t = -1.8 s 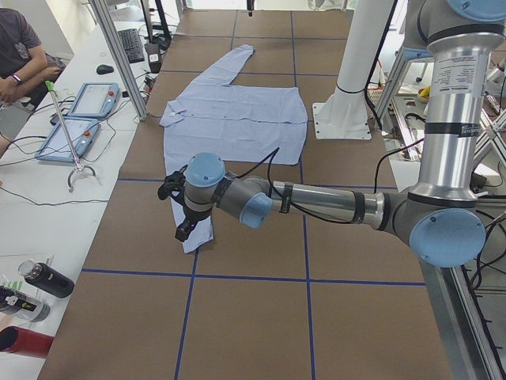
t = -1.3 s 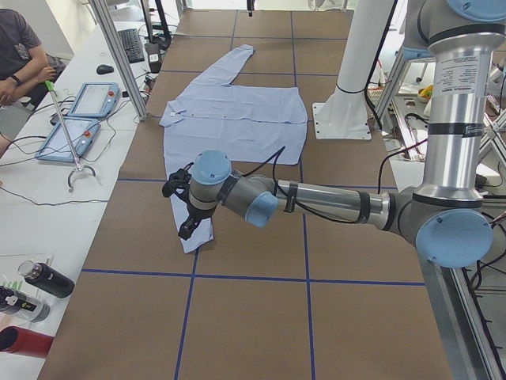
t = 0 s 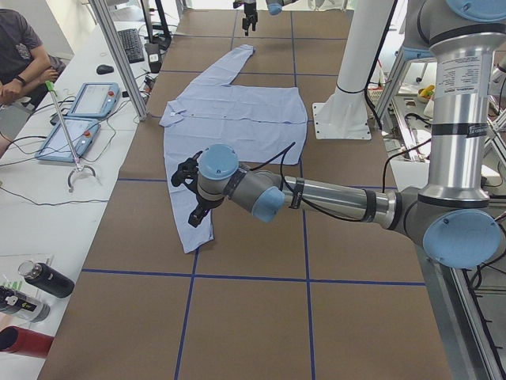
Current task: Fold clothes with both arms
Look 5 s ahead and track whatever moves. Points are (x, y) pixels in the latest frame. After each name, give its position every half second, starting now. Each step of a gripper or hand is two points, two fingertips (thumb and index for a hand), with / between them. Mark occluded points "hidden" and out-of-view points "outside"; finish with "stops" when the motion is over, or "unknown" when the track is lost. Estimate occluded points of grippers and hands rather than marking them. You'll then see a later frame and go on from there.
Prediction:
hand on the left: (52, 69)/(58, 73) (52, 69)/(58, 73) (52, 69)/(58, 73) (51, 67)/(58, 70) (50, 64)/(56, 67) (48, 62)/(54, 65) (43, 61)/(50, 64) stops
robot's left gripper: (198, 221)/(215, 200) (198, 220)/(215, 198) (198, 218)/(215, 197) (198, 217)/(215, 196) (198, 217)/(215, 196) (197, 217)/(215, 195) (201, 211)/(219, 191) (208, 206)/(226, 186) (211, 202)/(229, 183) (211, 203)/(229, 183) (206, 203)/(223, 182)
robot's right gripper: (247, 36)/(253, 31) (246, 45)/(253, 40) (249, 49)/(256, 44) (249, 50)/(255, 47) (249, 47)/(249, 47) (236, 50)/(236, 50) (222, 72)/(222, 72) (212, 93)/(212, 93) (209, 104)/(209, 104) (210, 109)/(210, 109) (209, 113)/(213, 111)

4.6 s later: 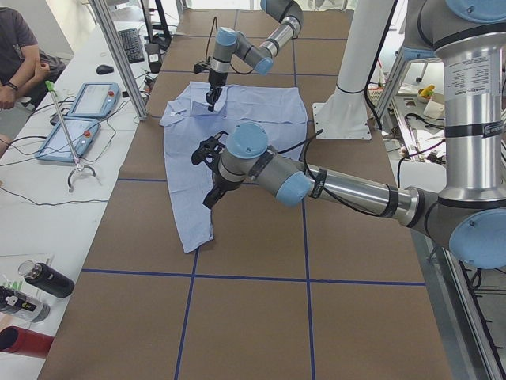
light blue shirt: (225, 137) (225, 137) (225, 137) (225, 137) (225, 137) (225, 137) (225, 137) (227, 134) (229, 130) (232, 126) (235, 123)
robot's left gripper: (211, 203)/(229, 183) (201, 203)/(217, 181) (186, 205)/(199, 184) (190, 228)/(196, 205) (199, 242)/(201, 219) (207, 246)/(208, 227) (208, 244)/(208, 236) (201, 222)/(201, 222) (186, 154)/(186, 154) (209, 106)/(209, 106) (219, 81)/(219, 81)
robot's right gripper: (210, 110)/(211, 110) (208, 113)/(214, 108) (210, 96)/(220, 91) (216, 66)/(226, 63) (216, 60)/(226, 57) (216, 61)/(226, 57) (216, 61)/(226, 57) (216, 60)/(226, 57) (215, 57)/(224, 53) (217, 51)/(225, 46) (220, 44)/(228, 38)

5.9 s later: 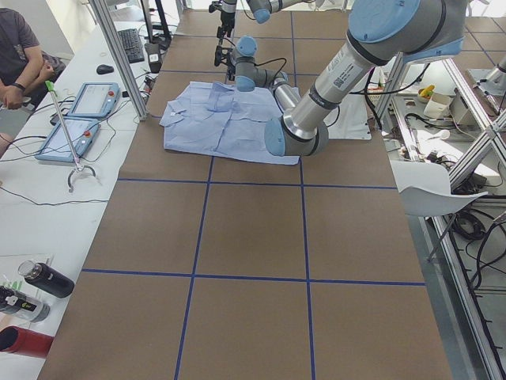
hand on the right: (4, 96)/(7, 108) (3, 91)/(4, 103) (2, 87)/(1, 98) (3, 83)/(1, 93) (4, 80)/(0, 88) stops
robot's left gripper: (228, 74)/(229, 71) (228, 72)/(229, 57) (239, 74)/(241, 57) (249, 88)/(253, 71) (253, 91)/(257, 73) stops
robot's right gripper: (221, 44)/(228, 37) (221, 43)/(229, 37) (240, 49)/(247, 43) (266, 68)/(274, 64) (288, 82)/(297, 78) (293, 87)/(301, 83) (294, 88)/(299, 85) stops

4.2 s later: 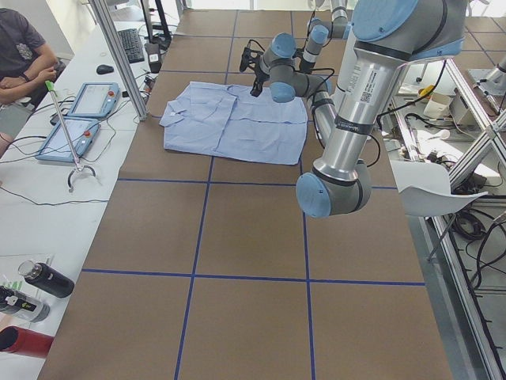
robot's left gripper: (252, 93)/(256, 75) (251, 93)/(255, 74) (254, 101)/(256, 82) (270, 132)/(269, 114) (278, 150)/(276, 135) (282, 155)/(279, 140) (289, 156)/(286, 143) (291, 159)/(289, 149) (294, 161)/(291, 151) (296, 161)/(294, 152) (297, 163)/(295, 154)
robot's right gripper: (295, 90)/(298, 88) (295, 89)/(298, 88) (296, 87)/(296, 87) (297, 85)/(297, 85) (297, 83)/(297, 83) stops

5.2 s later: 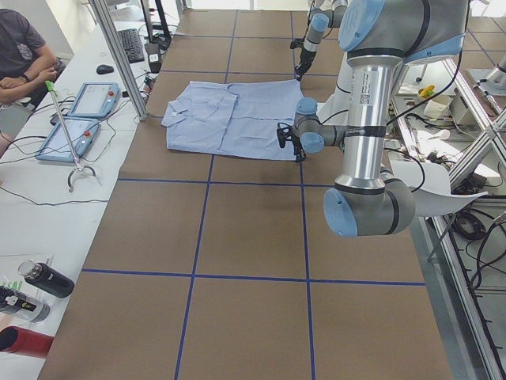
light blue shirt: (236, 120) (237, 118) (236, 117) (231, 117) (226, 116) (222, 117) (219, 117) (215, 117) (212, 116) stops
robot's left gripper: (297, 162)/(295, 155) (298, 156)/(298, 156) (304, 143)/(303, 142) (305, 126)/(305, 126) (280, 118)/(280, 118) (265, 121)/(264, 121) (243, 123)/(243, 123) (222, 128)/(222, 128) (204, 130)/(204, 130) (190, 134)/(190, 134) (184, 141)/(183, 140)
robot's right gripper: (298, 80)/(298, 80) (298, 80)/(298, 80) (297, 77)/(297, 77) (293, 71)/(293, 70) (280, 65)/(280, 65) (268, 56)/(268, 56) (254, 55)/(254, 55) (236, 58)/(236, 58) (218, 61)/(218, 61) (204, 68)/(204, 68) (198, 73)/(198, 73)

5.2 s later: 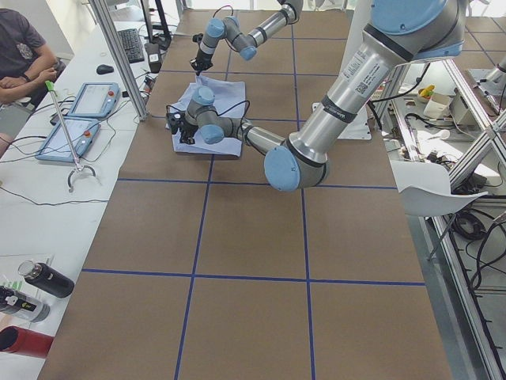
light blue shirt: (208, 118) (208, 118) (208, 119) (208, 119) (208, 119) (208, 119) (208, 119) (208, 119) (208, 119) (208, 119) (218, 113)
hand on the left: (50, 68)/(56, 73) (50, 68)/(56, 73) (50, 68)/(56, 73) (50, 68)/(56, 73) (50, 68)/(56, 73) (50, 68)/(56, 73) (50, 68)/(56, 73) (49, 67)/(55, 72) (45, 63)/(53, 67) (42, 59)/(49, 64) (25, 79)/(29, 84)
robot's left gripper: (182, 142)/(182, 142) (180, 143)/(180, 143) (179, 145)/(179, 144) (178, 146)/(178, 145) (176, 150)/(174, 146) (173, 146)/(172, 141) (173, 143)/(172, 138) stops
robot's right gripper: (197, 74)/(197, 74) (196, 75)/(196, 75) (196, 75)/(196, 75) (195, 76)/(196, 76) (189, 76)/(197, 76) (192, 70)/(203, 71) (221, 73)/(231, 73) (233, 80)/(243, 79) (236, 82)/(245, 81) (240, 83)/(241, 83) (244, 79)/(244, 79)

